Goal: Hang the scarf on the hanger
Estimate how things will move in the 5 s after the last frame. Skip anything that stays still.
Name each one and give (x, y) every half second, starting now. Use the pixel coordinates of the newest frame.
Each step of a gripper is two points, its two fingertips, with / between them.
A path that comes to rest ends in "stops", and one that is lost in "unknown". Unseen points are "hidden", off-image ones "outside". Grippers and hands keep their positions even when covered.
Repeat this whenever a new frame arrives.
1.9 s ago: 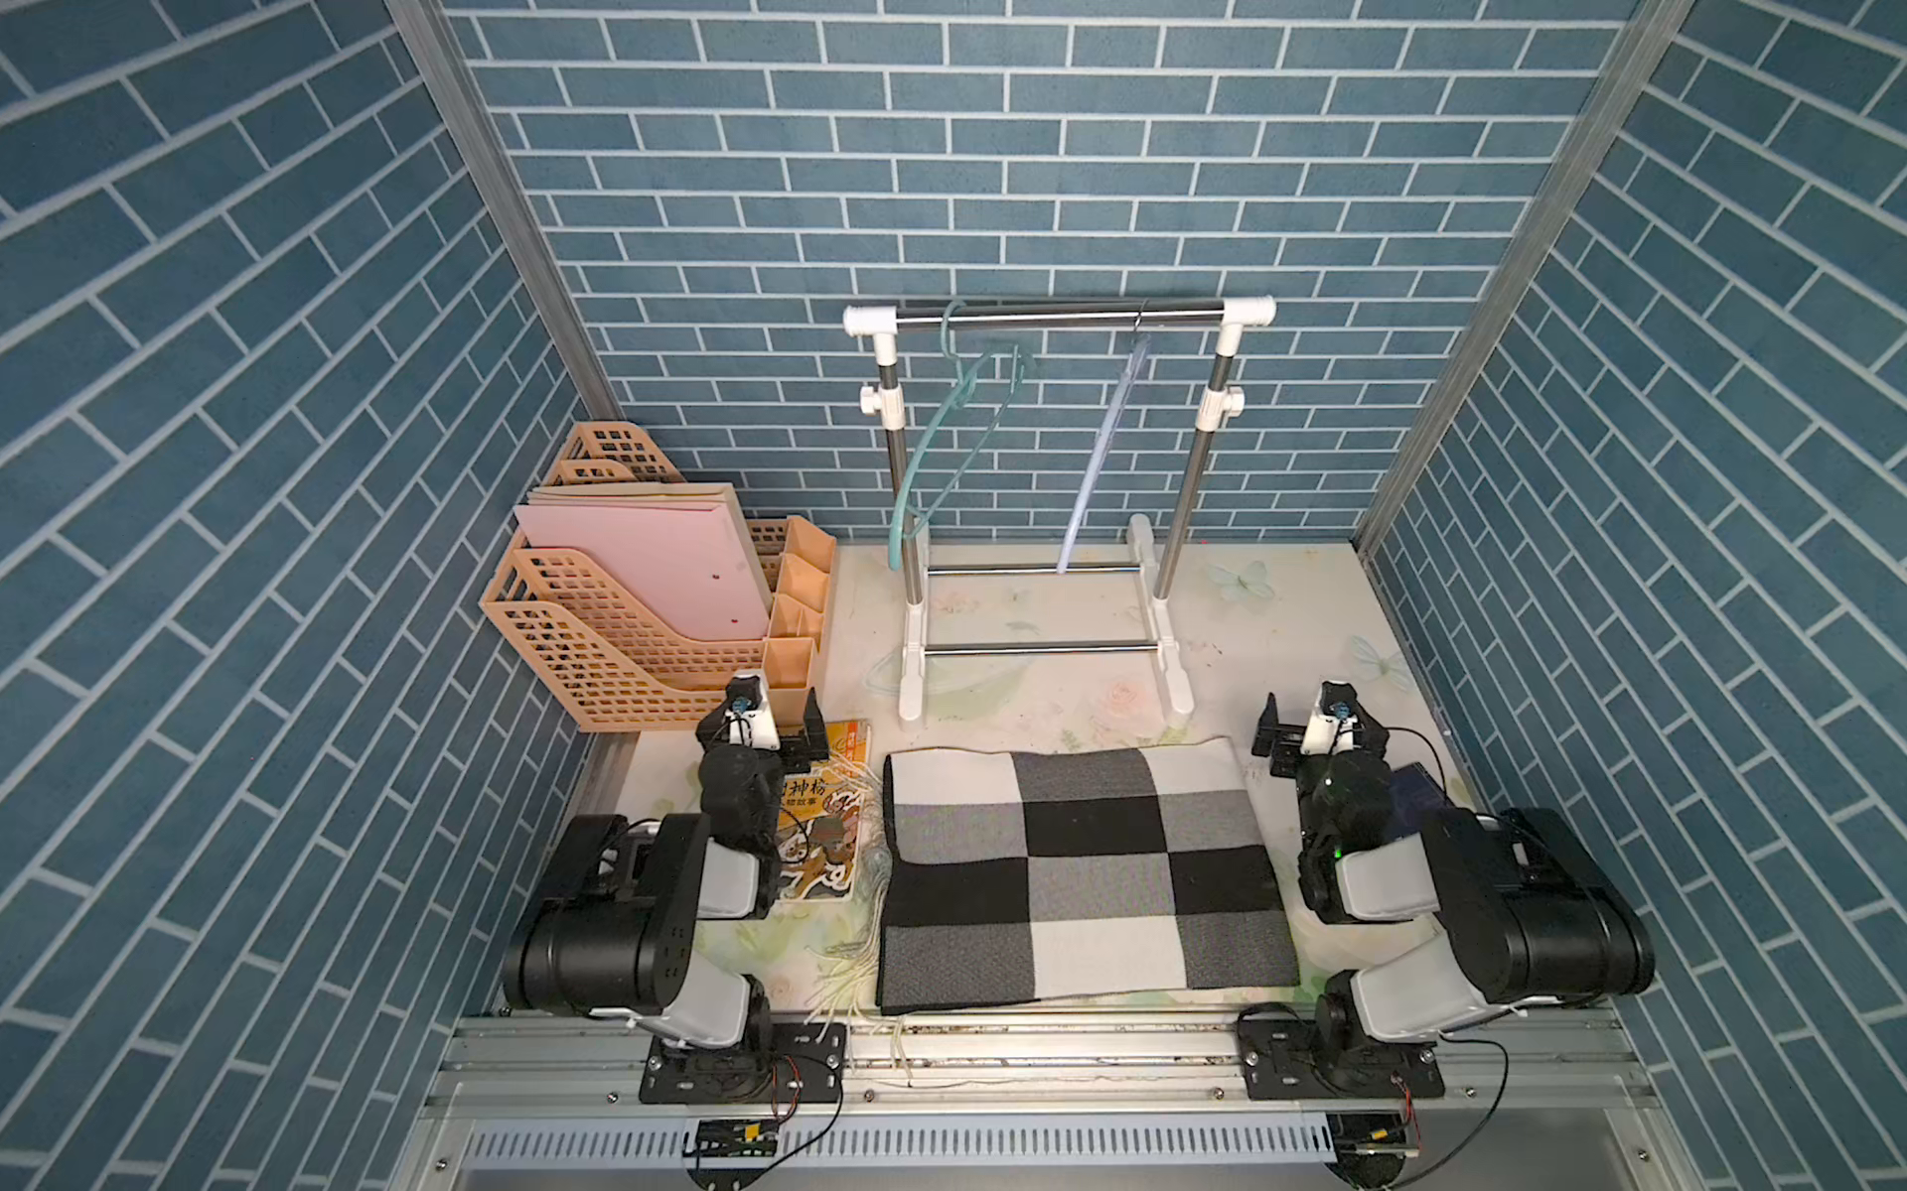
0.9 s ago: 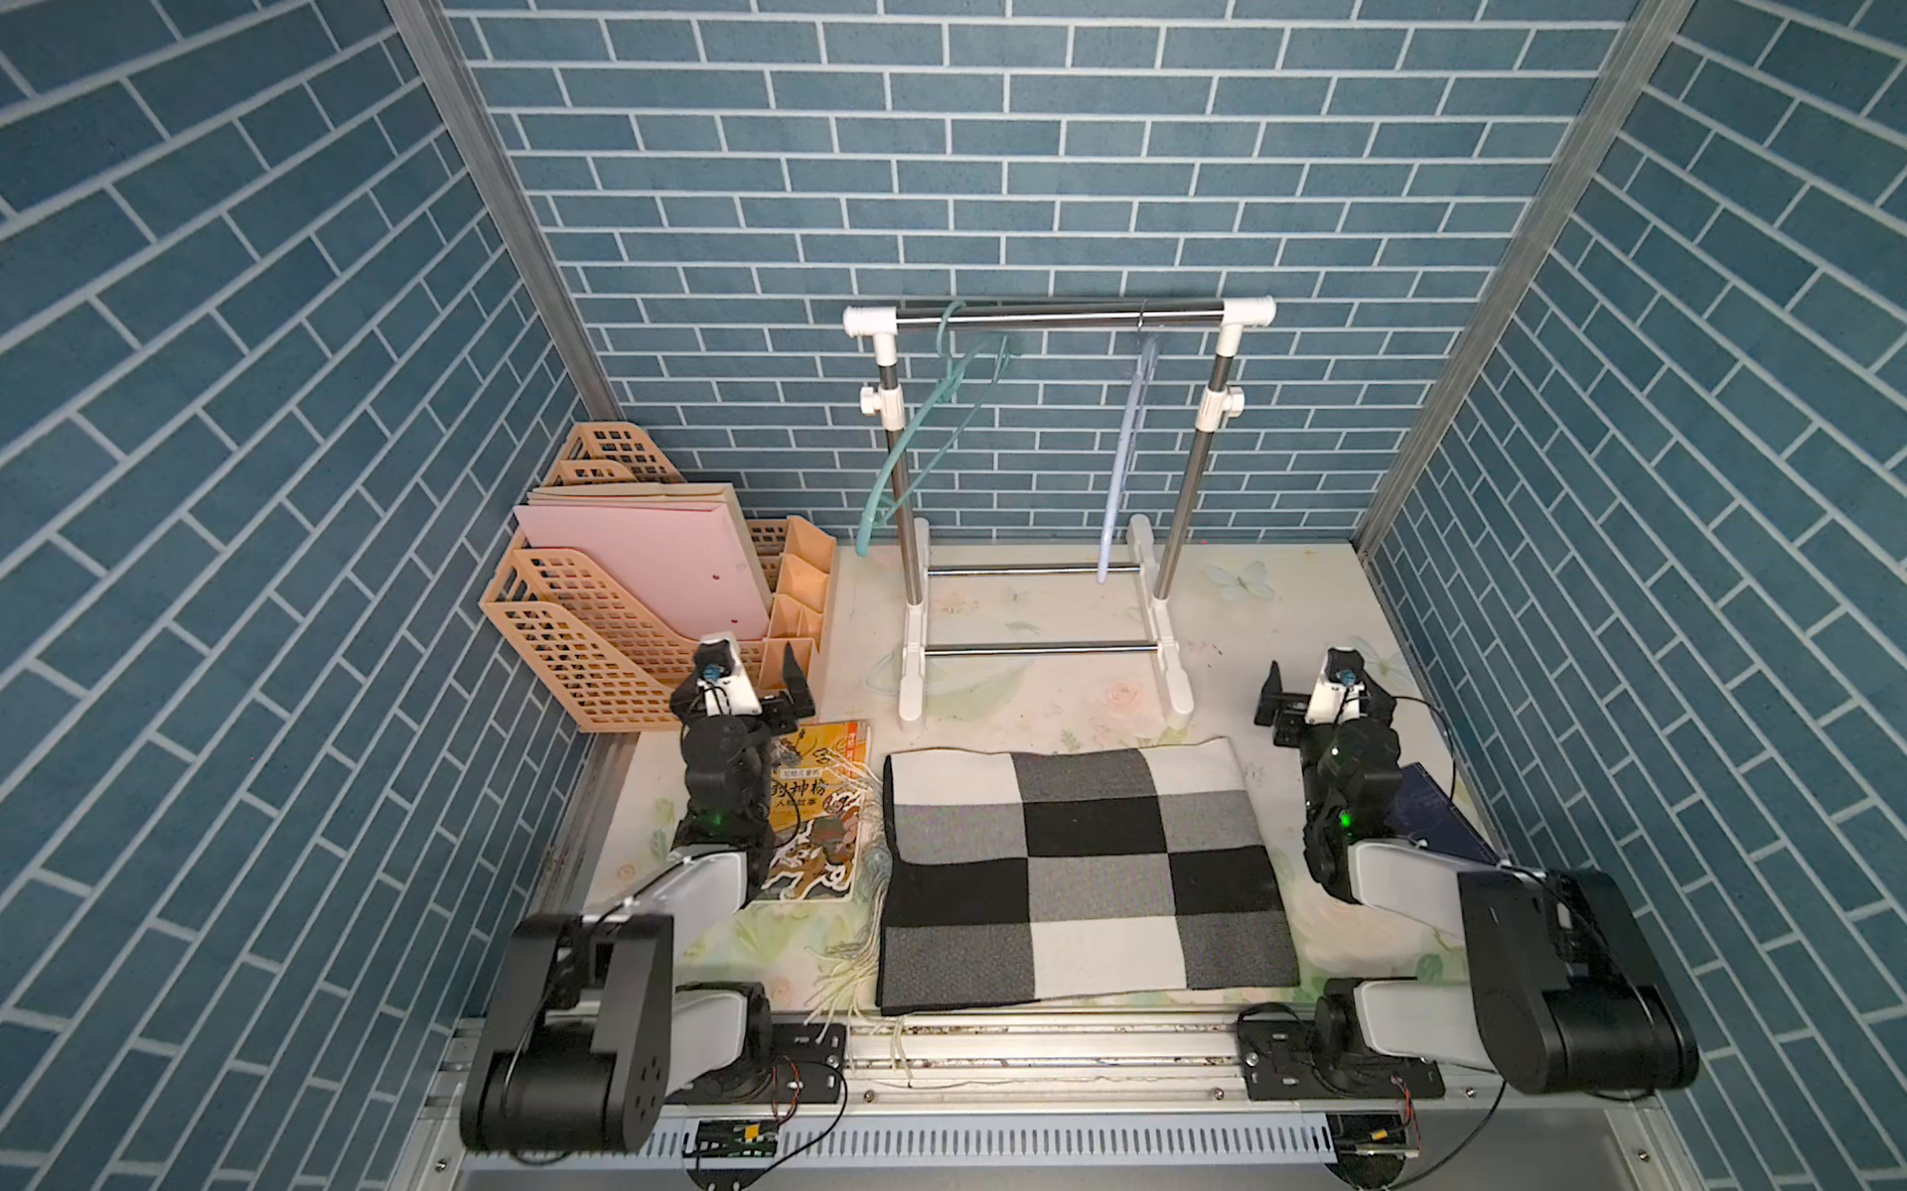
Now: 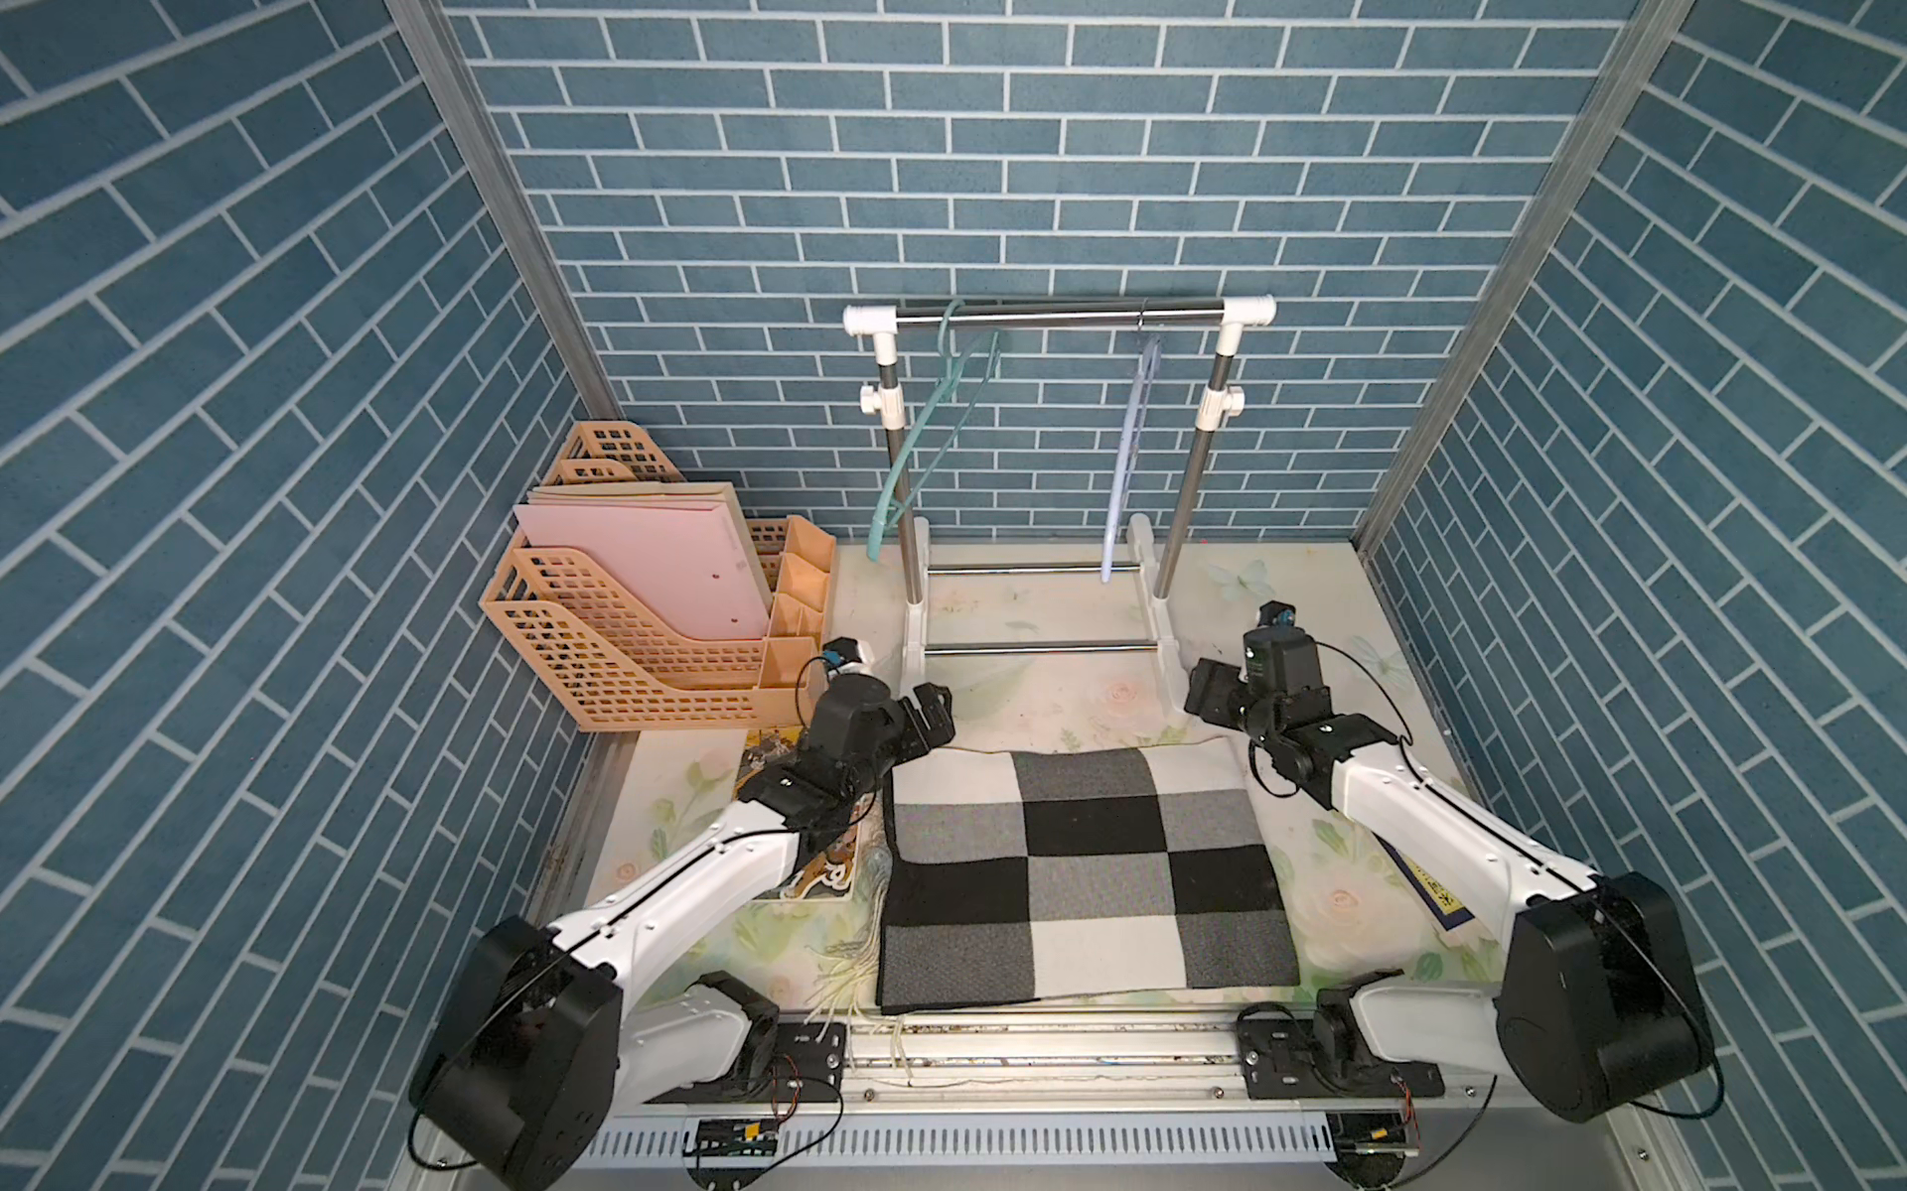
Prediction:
robot's left gripper: (886, 718)/(949, 694) (968, 815)/(1035, 810) (941, 816)/(996, 802) (930, 746)/(992, 732) (907, 729)/(974, 718) (902, 756)/(967, 746) stops
robot's right gripper: (1190, 675)/(1251, 690) (1202, 781)/(1256, 794) (1190, 781)/(1243, 795) (1188, 614)/(1240, 631) (1063, 511)/(1127, 533) (1032, 444)/(1102, 474) (1048, 447)/(1110, 471) (1078, 455)/(1124, 471) (1093, 466)/(1138, 479) (1066, 440)/(1103, 448) (1070, 418)/(1103, 420)

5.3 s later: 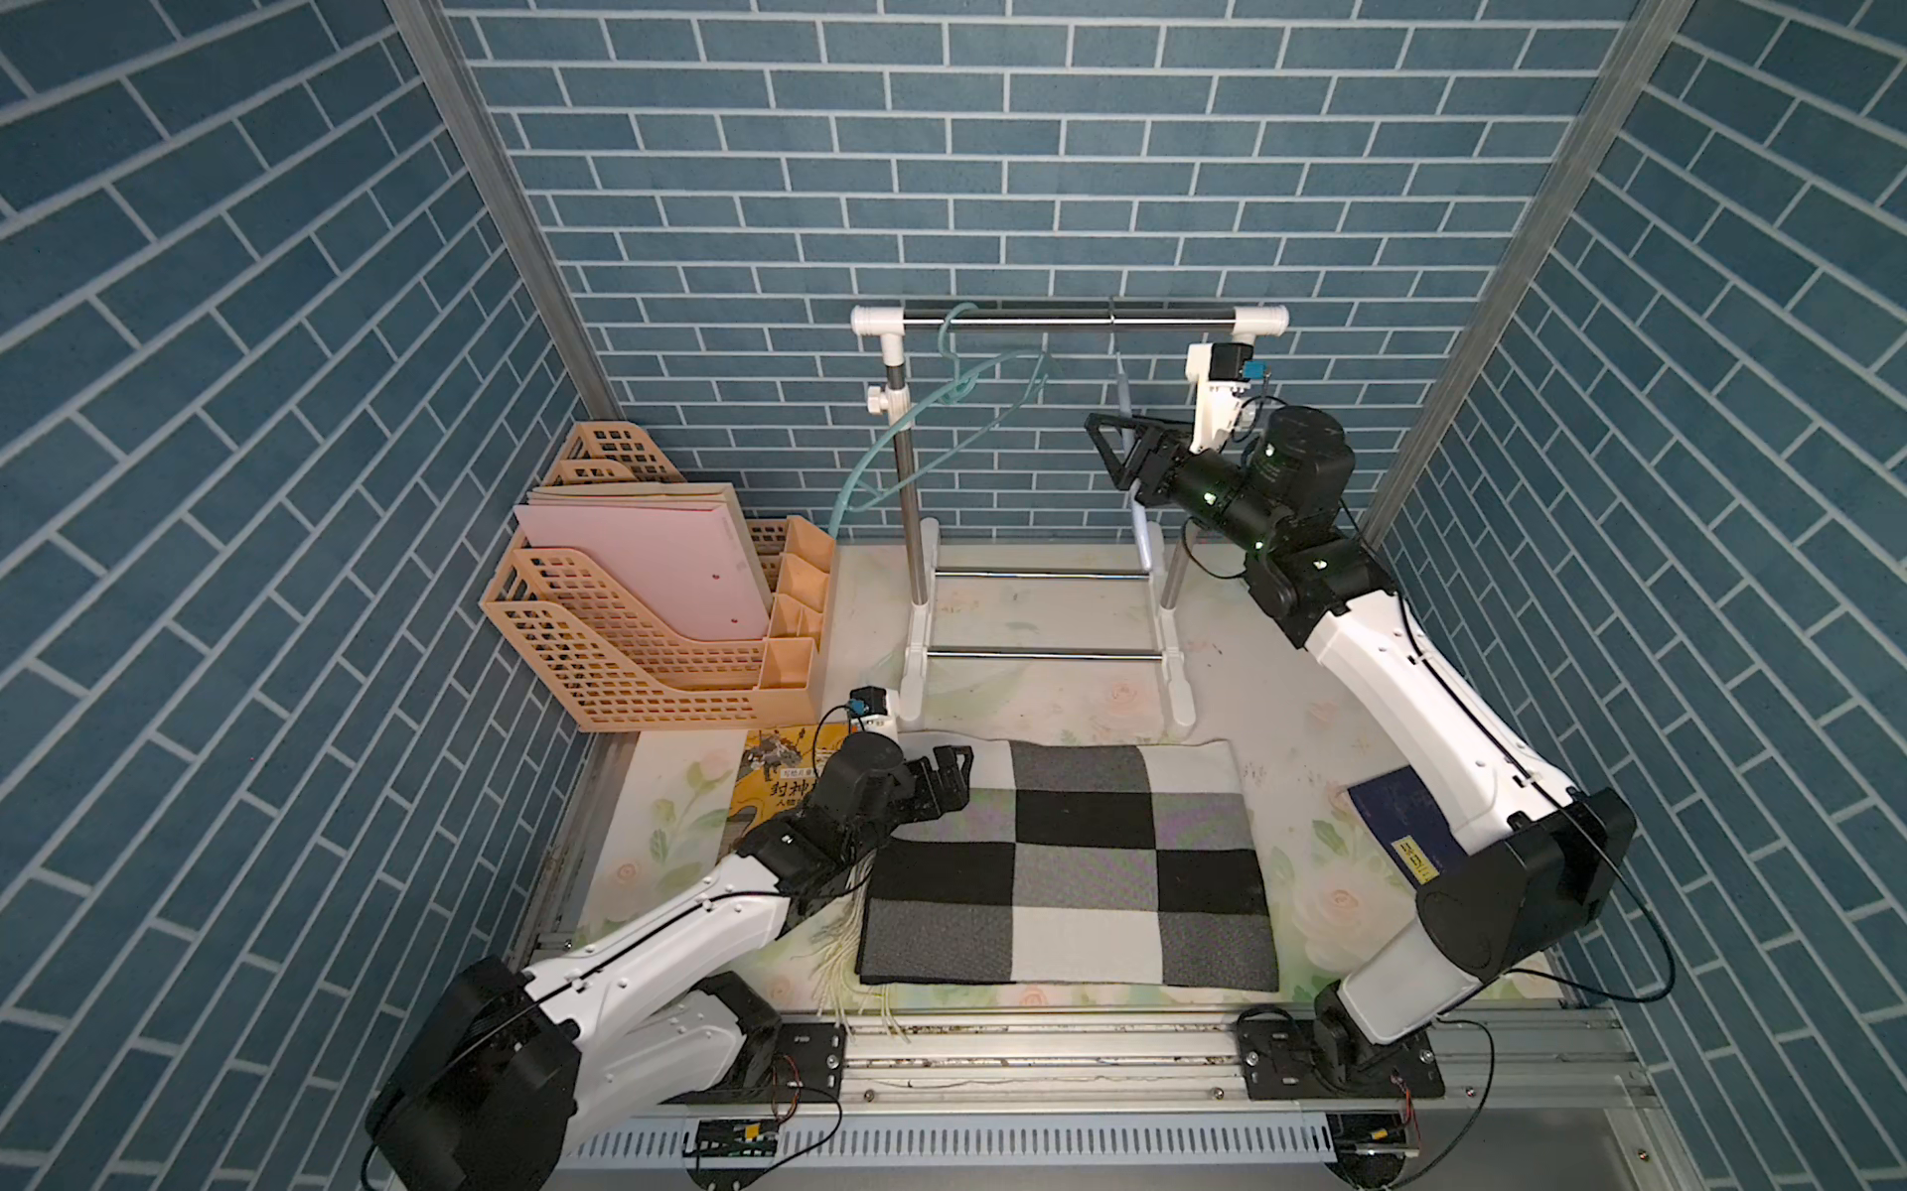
pale blue plastic hanger: (1129, 444) (1142, 450) (1167, 623) (1171, 728) (1173, 773) (1170, 771) (1164, 769) (1135, 775) (1074, 805) (1078, 854) (1071, 864)
robot's left gripper: (907, 763)/(970, 753) (903, 760)/(966, 750) (906, 716)/(970, 705) (997, 689)/(1066, 687) (1071, 679)/(1143, 665) (1120, 674)/(1151, 668) (1132, 657)/(1136, 657) (1094, 659)/(1097, 659) (1037, 703)/(1041, 702) (1049, 764)/(1052, 764) (1037, 775)/(1040, 776)
robot's right gripper: (1087, 420)/(1117, 420) (1095, 424)/(1119, 419) (1131, 614)/(1155, 593) (1126, 773)/(1156, 746) (1125, 784)/(1156, 757) (1121, 786)/(1152, 758) (1117, 789)/(1148, 761) (1099, 765)/(1157, 729) (1182, 765)/(1251, 780) (1245, 808)/(1290, 832) (1235, 838)/(1271, 857)

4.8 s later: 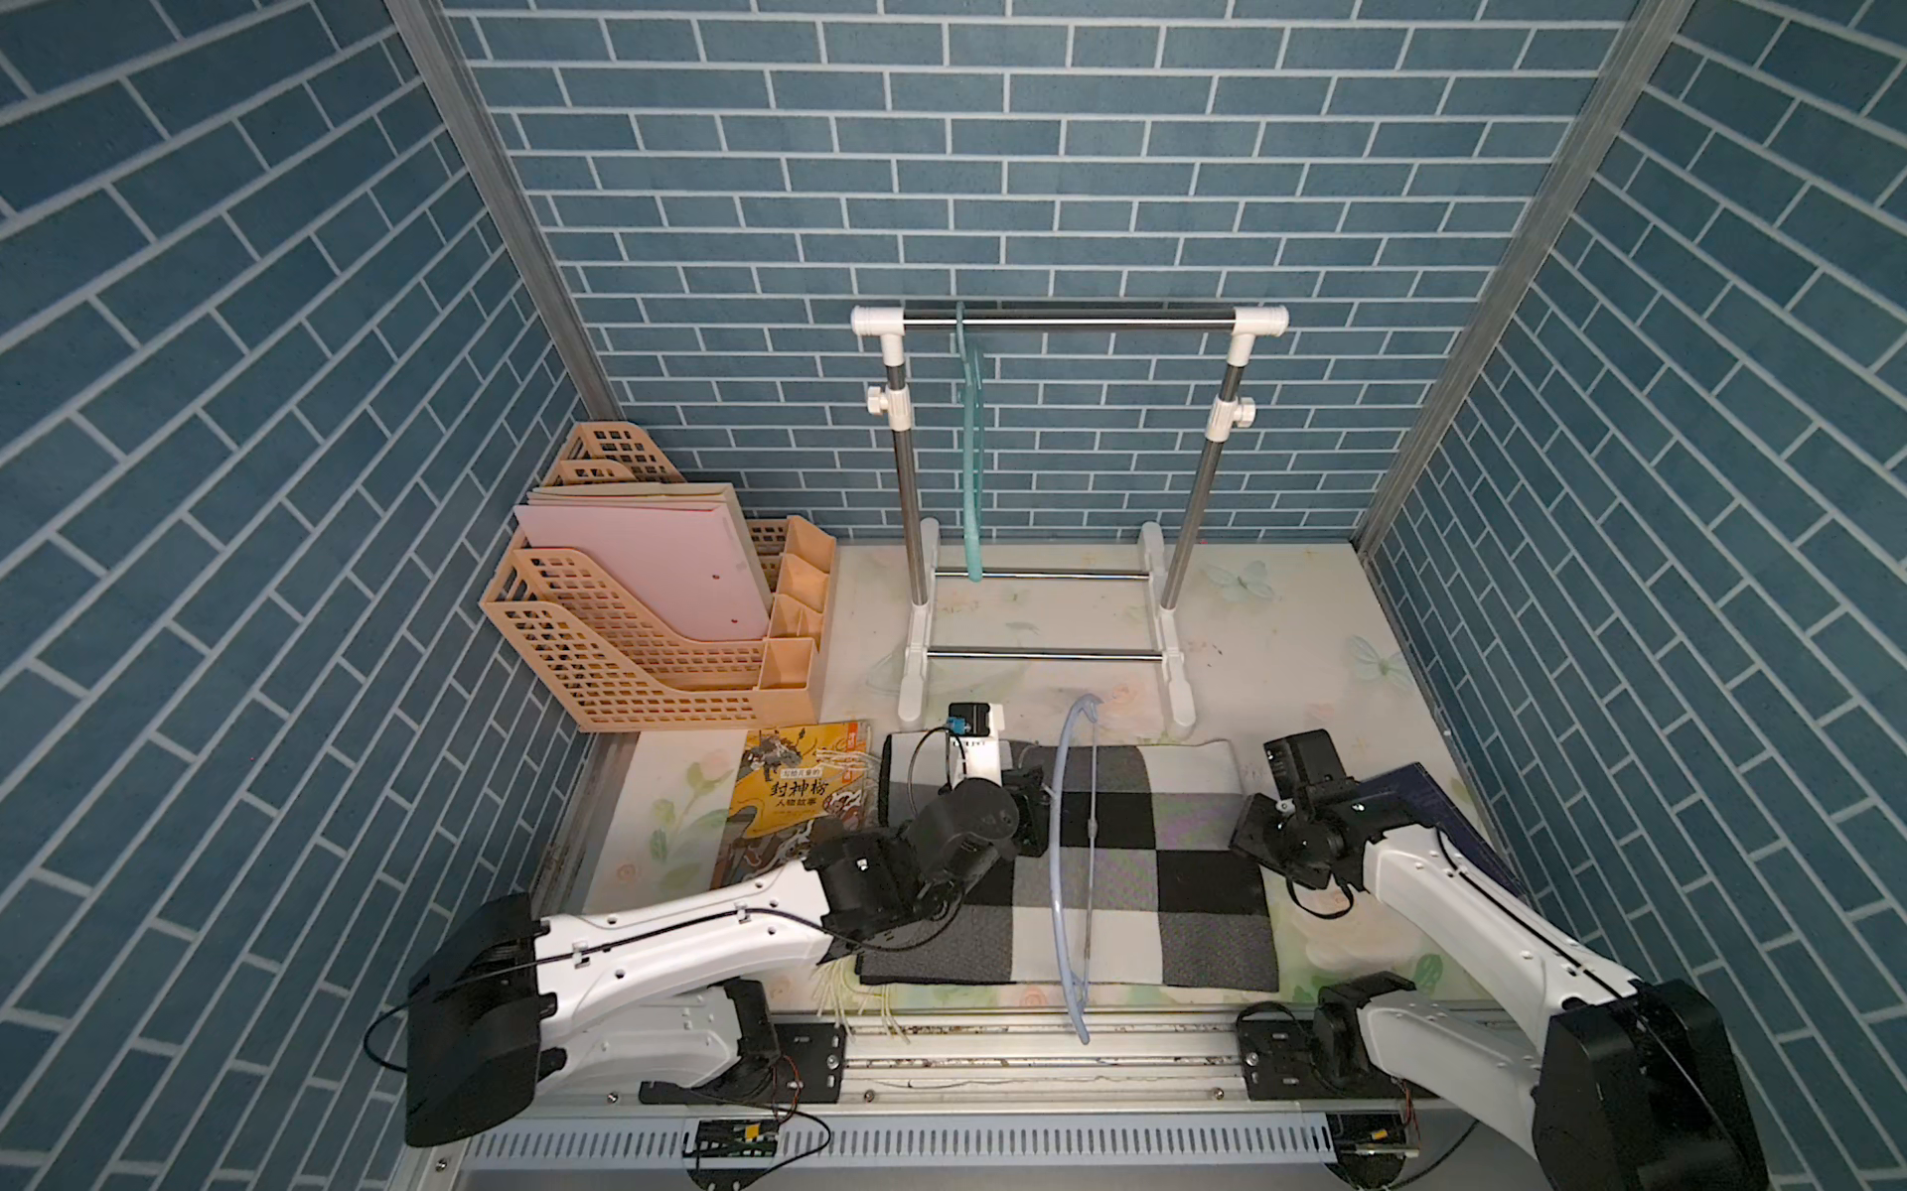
black, grey and white checkered scarf: (1067, 863) (1067, 863) (1064, 862) (1047, 859) (1016, 858) (1004, 858) stops
pale blue plastic hanger: (1073, 863) (1069, 866) (1065, 865) (1062, 862) (1055, 858) (1052, 860) (1046, 860) stops
robot's left gripper: (1039, 771)/(1042, 771) (1037, 777)/(1040, 777) (1034, 778)/(1037, 778) (1031, 777)/(1034, 777) (1017, 776)/(1020, 776) (1015, 779)/(1018, 779) stops
robot's right gripper: (1235, 834)/(1276, 855) (1238, 841)/(1254, 850) (1243, 828)/(1245, 829) (1190, 776)/(1192, 777) (1088, 783)/(1090, 783) (1038, 779)/(1040, 779) (1003, 776)/(1004, 777) (1015, 784)/(1050, 806) (1103, 811)/(1144, 822) (1096, 860)/(1130, 867) (1098, 856)/(1111, 858)

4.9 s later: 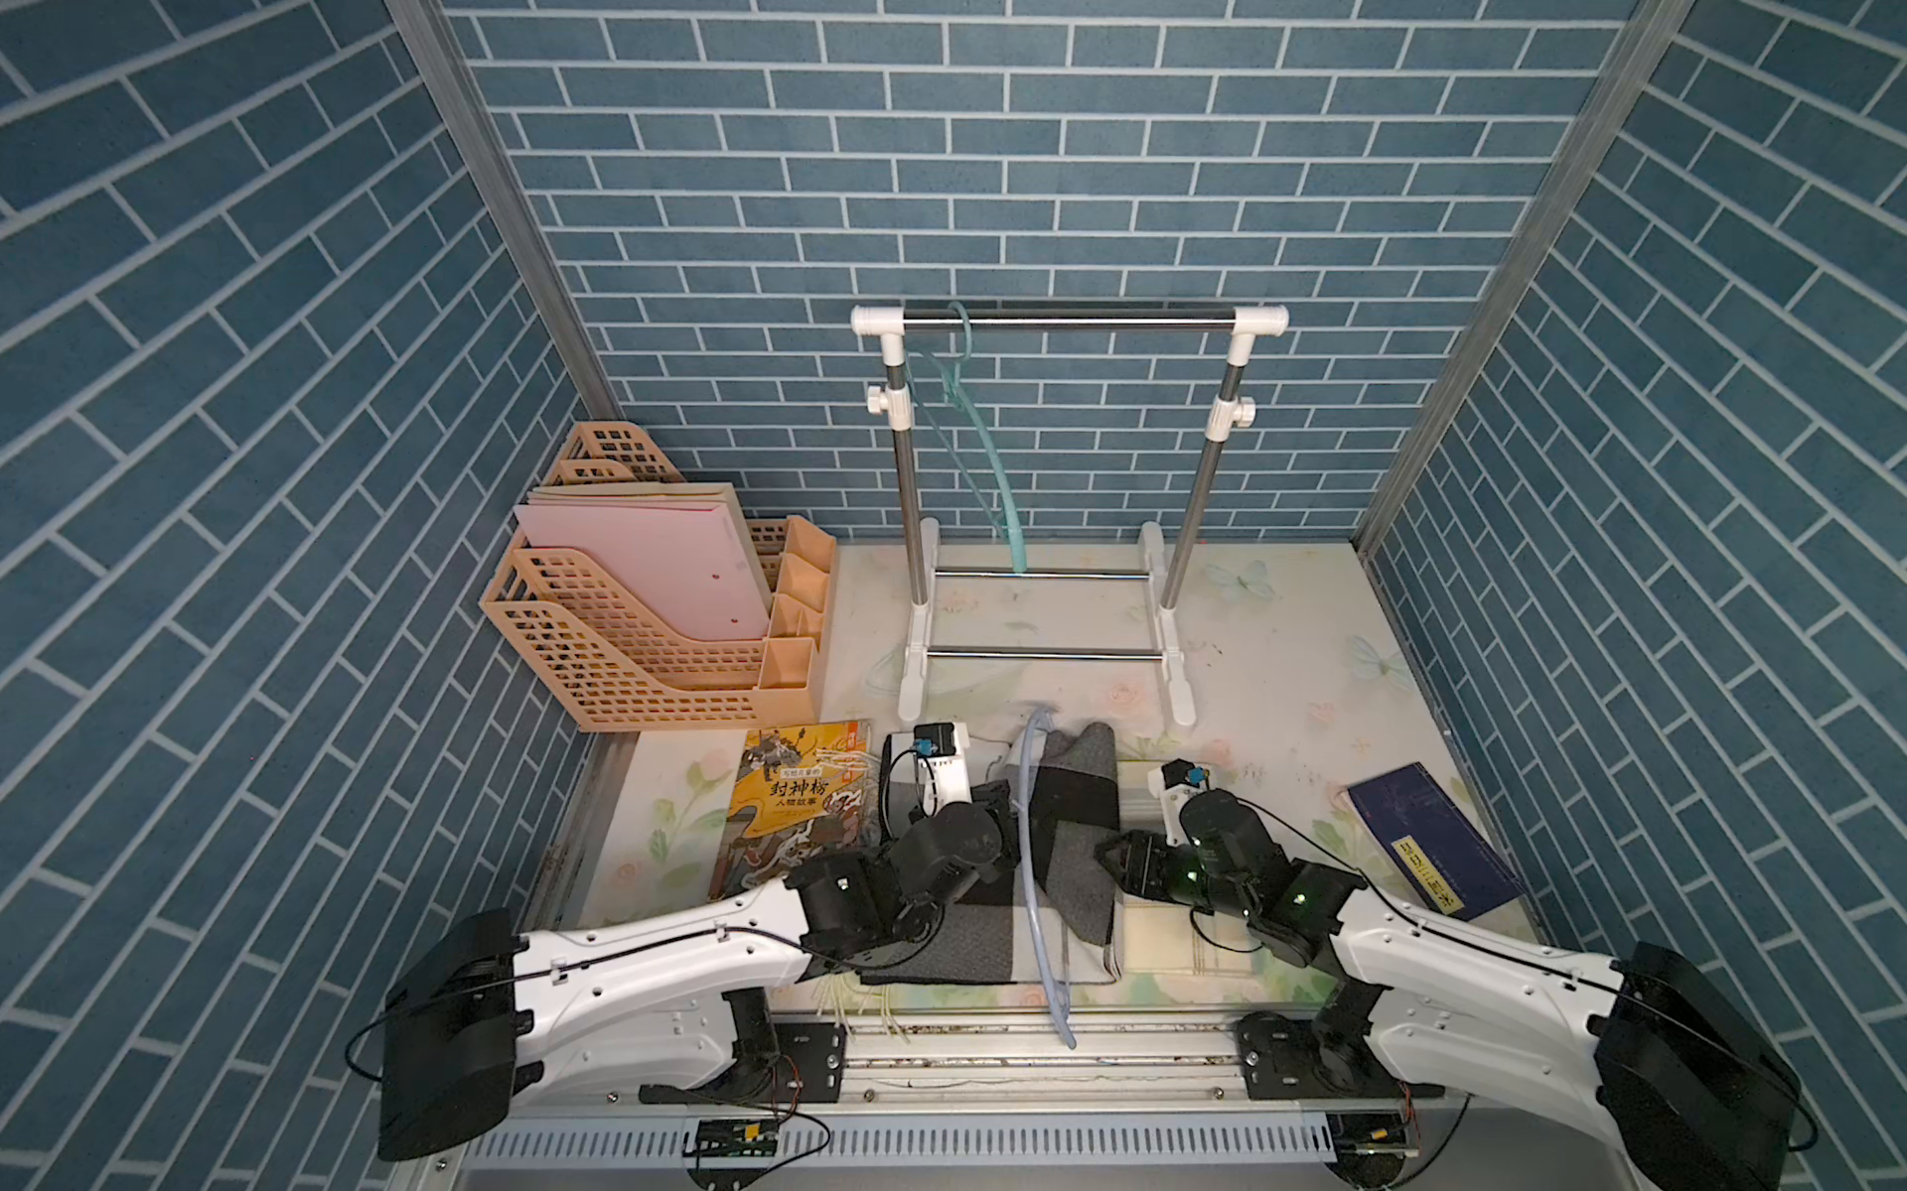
pale blue plastic hanger: (1037, 869) (1041, 870) (1046, 876) (1050, 877) (1067, 872) (1089, 869) (1098, 869) (1110, 869) (1127, 869) stops
robot's left gripper: (1005, 787)/(1009, 787) (1007, 788)/(1011, 787) (1013, 789)/(1016, 789) (1013, 786)/(1016, 786) (1046, 770)/(1049, 770) (1075, 770)/(1079, 771) (1078, 773)/(1081, 773) (1065, 778)/(1125, 780) (1016, 746)/(1099, 745) (960, 792)/(1016, 779) (999, 770)/(1034, 761)
robot's right gripper: (1095, 854)/(1117, 858) (1084, 821)/(1085, 821) (1007, 853)/(1009, 853) (1020, 858)/(1053, 859) (1095, 814)/(1142, 809) (1057, 851)/(1111, 836) (1066, 837)/(1110, 829) (1092, 833)/(1135, 830) (1119, 833)/(1159, 833) (1123, 830)/(1146, 831) (1122, 830)/(1139, 830)

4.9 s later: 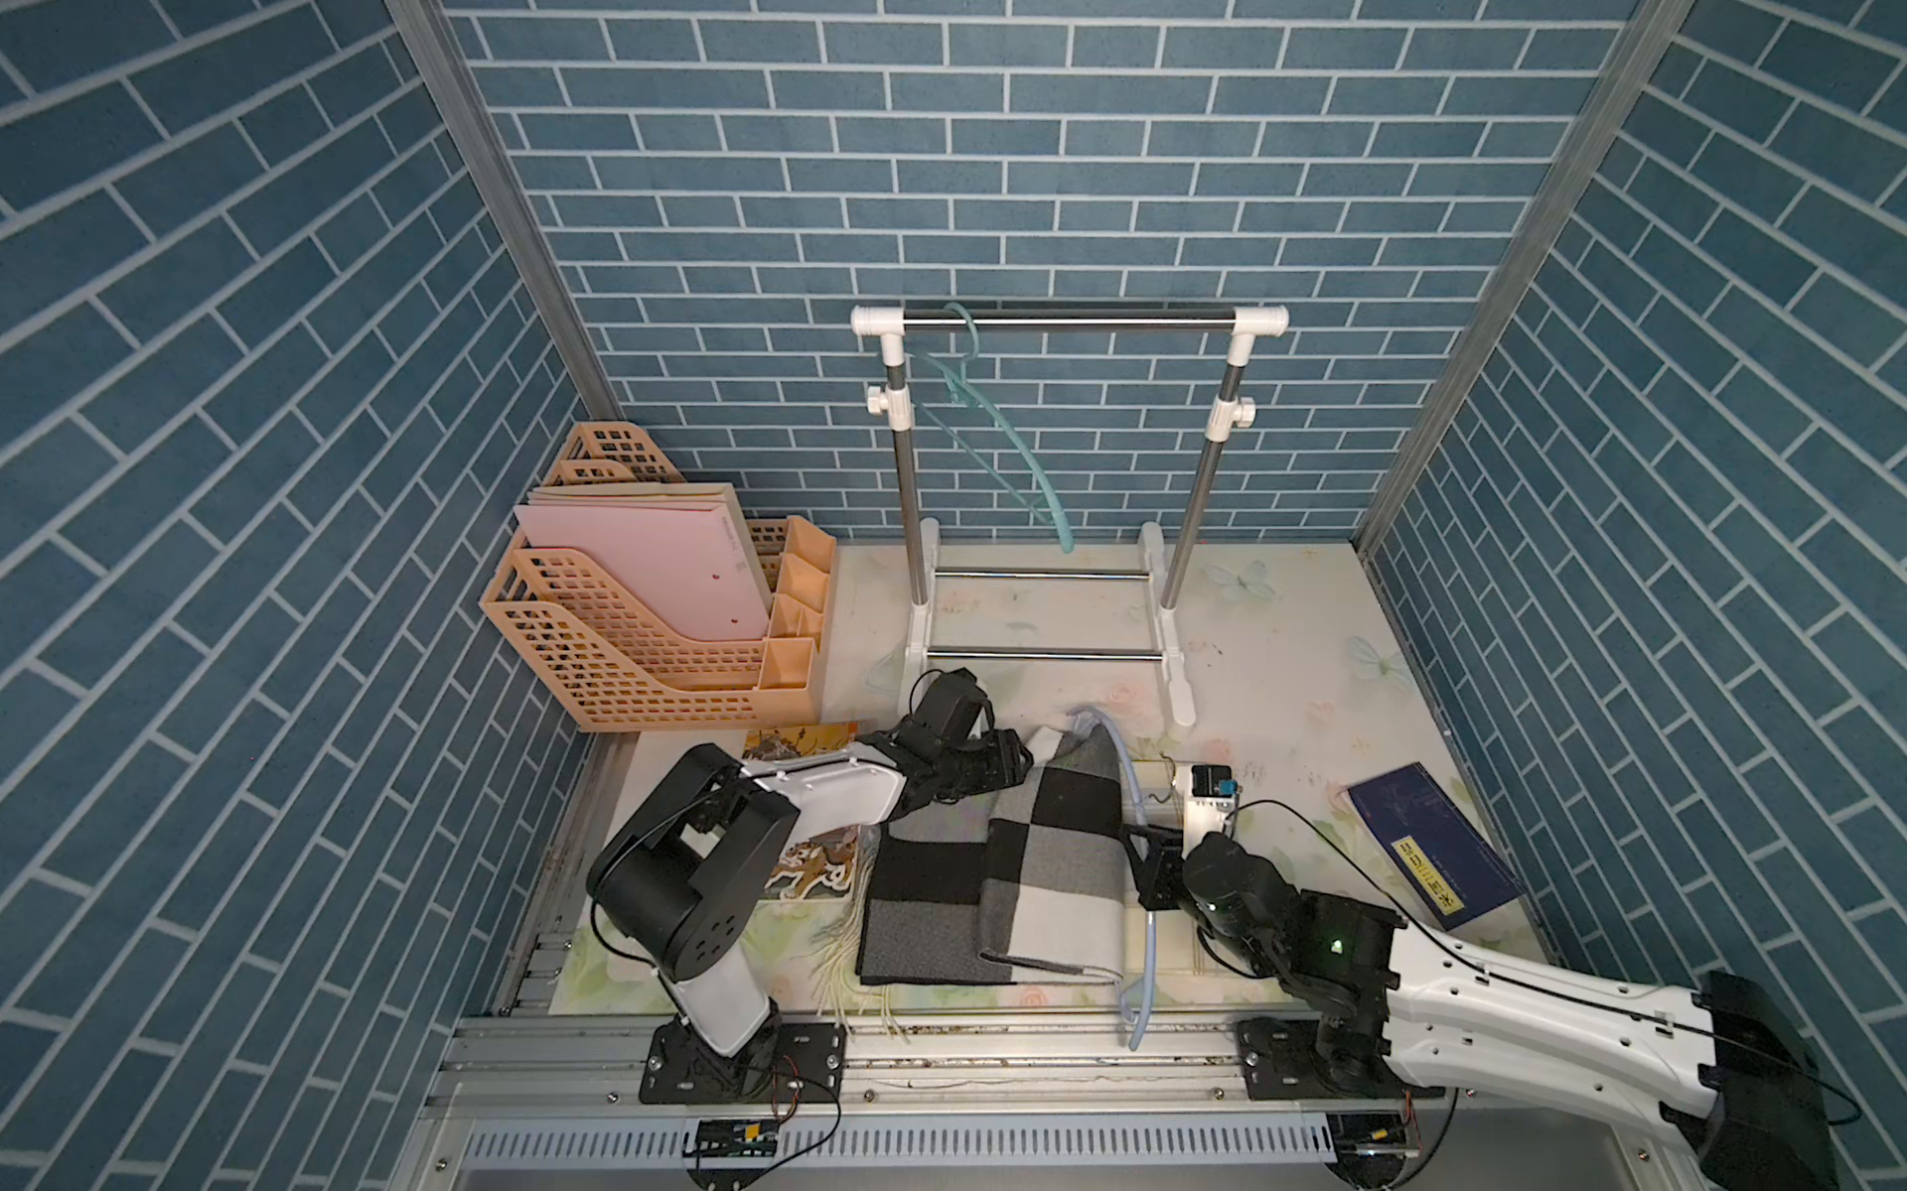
pale blue plastic hanger: (1129, 866) (1132, 863) (1127, 862) (1114, 859) (1101, 858) stops
robot's left gripper: (993, 769)/(1032, 760) (1025, 763)/(1027, 763) (991, 743)/(994, 742) (920, 741)/(924, 740) (875, 761)/(918, 749) (895, 826)/(954, 816) (903, 912)/(957, 903) (931, 908)/(934, 907) (879, 895)/(882, 894) (853, 911)/(866, 907) (834, 815)/(907, 796)
robot's right gripper: (1122, 830)/(1140, 830) (1125, 829)/(1136, 829) (1128, 828)/(1137, 828) (1106, 814)/(1115, 815) (1094, 815)/(1102, 816) stops

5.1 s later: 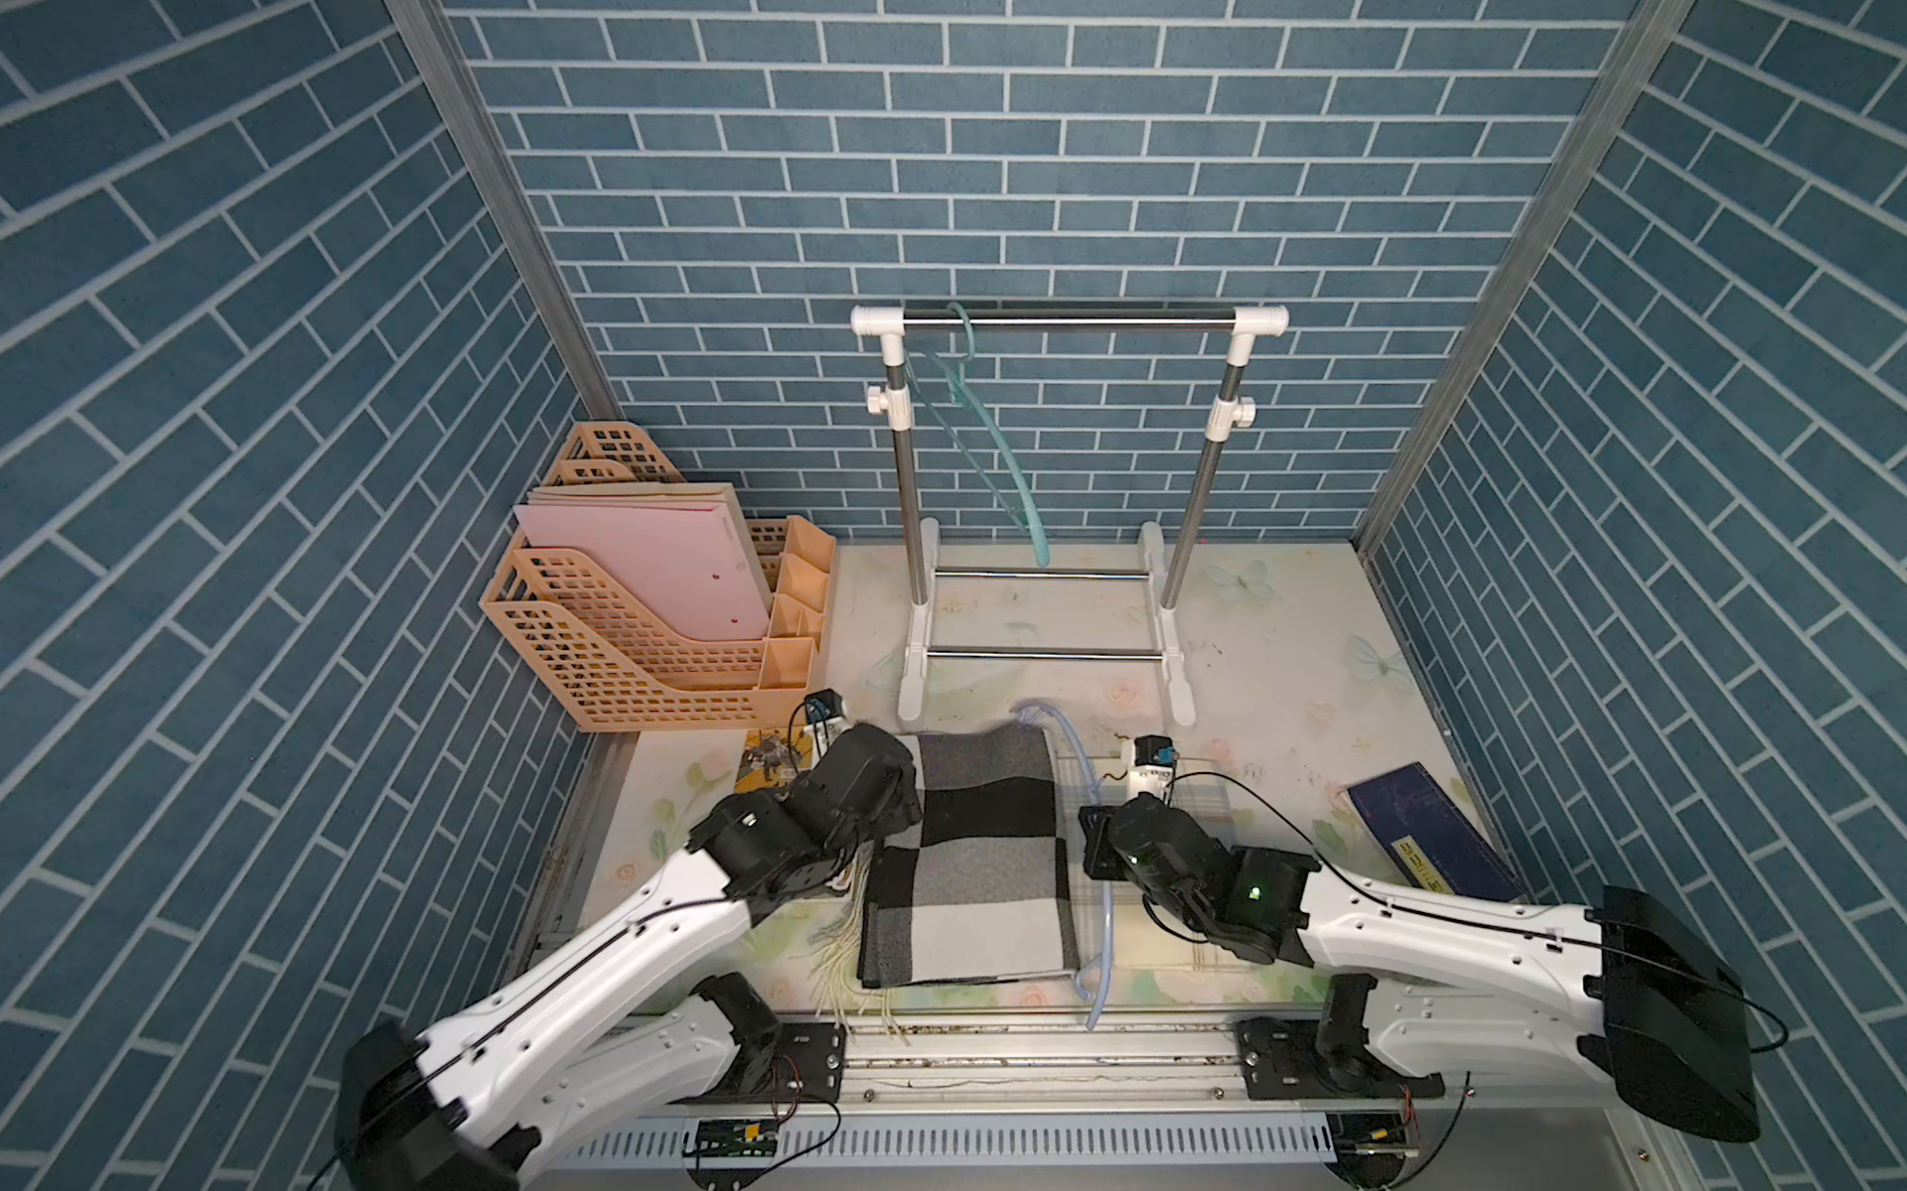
black, grey and white checkered scarf: (968, 855) (968, 855) (974, 858) (995, 850) (1014, 823) (1068, 770) (1093, 772) (1091, 756) (1085, 736) (1087, 725) (1090, 713)
pale blue plastic hanger: (1088, 855) (1091, 855) (1105, 860) (1111, 832) (1091, 779) (1111, 730) (1134, 728) (1134, 713) (1129, 693) (1127, 675) (1124, 656)
robot's left gripper: (845, 795)/(908, 778) (929, 807)/(974, 803) (910, 853)/(941, 849) (915, 840)/(951, 836) (925, 730)/(972, 726) (944, 656)/(979, 643) (1077, 626)/(1107, 599) (1121, 607)/(1126, 599) (1132, 600)/(1135, 596) (1129, 563)/(1131, 558) (1123, 550)/(1125, 546)
robot's right gripper: (1080, 814)/(1089, 815) (1084, 815)/(1093, 816) (1101, 819)/(1110, 820) (1102, 788)/(1111, 788) (1070, 728)/(1080, 726) (1079, 673)/(1089, 669) (1097, 682)/(1107, 677) (1115, 690)/(1125, 684) (1127, 691)/(1177, 664) (1154, 752)/(1211, 718) (1151, 758)/(1191, 736)

